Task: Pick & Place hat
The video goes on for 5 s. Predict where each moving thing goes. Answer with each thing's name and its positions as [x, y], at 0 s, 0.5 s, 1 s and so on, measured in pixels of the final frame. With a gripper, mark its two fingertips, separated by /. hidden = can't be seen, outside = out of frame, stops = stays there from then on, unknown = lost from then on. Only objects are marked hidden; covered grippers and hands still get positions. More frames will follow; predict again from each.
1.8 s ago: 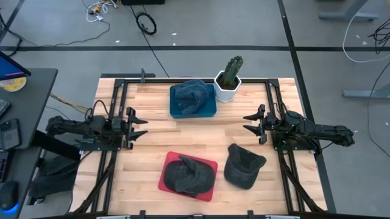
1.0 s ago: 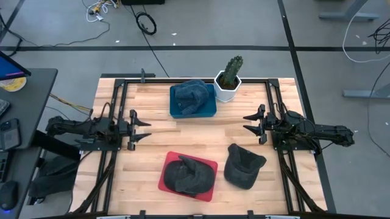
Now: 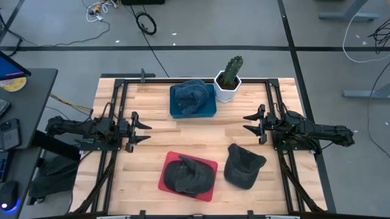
robot's right gripper: [243, 126]/[243, 118] [244, 124]/[244, 117] [256, 119]/[254, 111] [296, 120]/[291, 109] [304, 108]/[298, 97] [291, 105]/[285, 95] [283, 105]/[278, 98] [276, 109]/[271, 103] [261, 125]/[258, 118] [257, 144]/[257, 136] [257, 153]/[258, 144]

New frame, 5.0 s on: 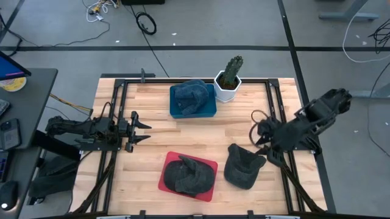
black baseball cap: [244, 167] [244, 167] [244, 167] [244, 167] [244, 168] [243, 170] [241, 172] [228, 168] [208, 167] [202, 165] [193, 162]
robot's right gripper: [257, 153]/[258, 144] [257, 166]/[257, 156] [256, 171]/[256, 162] [253, 173]/[253, 164] [248, 175]/[248, 168] [248, 172]/[248, 168] [247, 176]/[247, 176] [240, 172]/[240, 172] [224, 166]/[224, 166] [211, 164]/[211, 164] [202, 159]/[202, 159]

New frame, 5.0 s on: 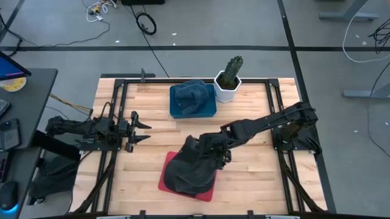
black baseball cap: [193, 162] [185, 165] [183, 167] [181, 164] [184, 172] [184, 174] [186, 168] stops
robot's right gripper: [202, 159]/[202, 159] [191, 161]/[191, 161] [190, 163]/[190, 163] [188, 159]/[188, 159] [190, 167]/[190, 167] [189, 170]/[189, 170] [191, 164]/[186, 162] [188, 156]/[183, 149] [191, 146]/[188, 137] [225, 128]/[224, 119] [255, 124]/[252, 115]

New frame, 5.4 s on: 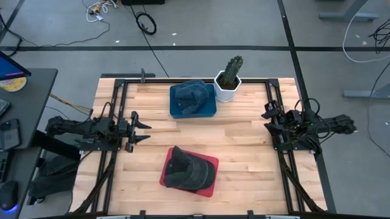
robot's right gripper: [264, 124]/[262, 116] [259, 129]/[256, 120] [247, 136]/[245, 128] [243, 139]/[242, 132] stops

